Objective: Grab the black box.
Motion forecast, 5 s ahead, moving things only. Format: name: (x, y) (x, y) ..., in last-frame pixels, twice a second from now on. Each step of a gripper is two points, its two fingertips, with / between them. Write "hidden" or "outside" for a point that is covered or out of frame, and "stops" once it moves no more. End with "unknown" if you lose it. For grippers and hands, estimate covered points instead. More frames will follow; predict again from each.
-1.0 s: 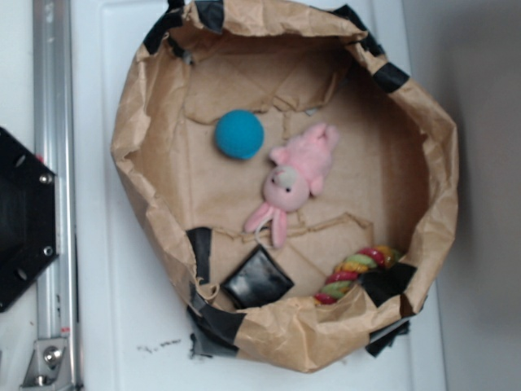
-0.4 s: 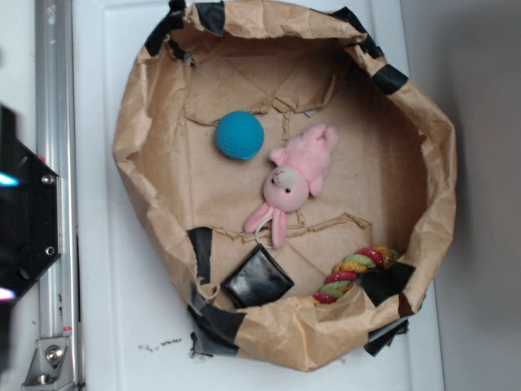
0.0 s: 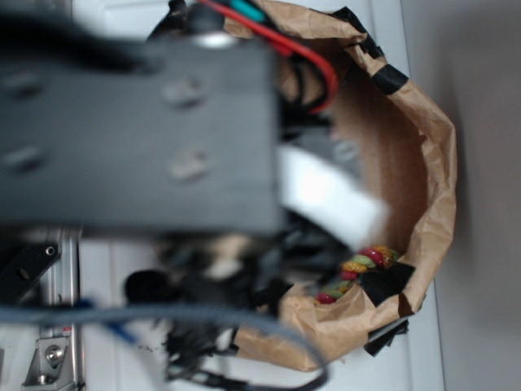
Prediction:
black box: (257, 280) (257, 280) (257, 280) (257, 283) (257, 285) (257, 285) hidden (259, 270) (259, 270) hidden hidden
robot gripper: (224, 167)/(309, 224) (256, 157)/(326, 204) (265, 191)/(322, 236) (237, 225)/(292, 268) (227, 233)/(281, 272) (230, 240)/(282, 275) (238, 236)/(289, 273) (243, 191)/(303, 234) (267, 138)/(330, 183) (247, 209)/(305, 250) (239, 241)/(288, 276)

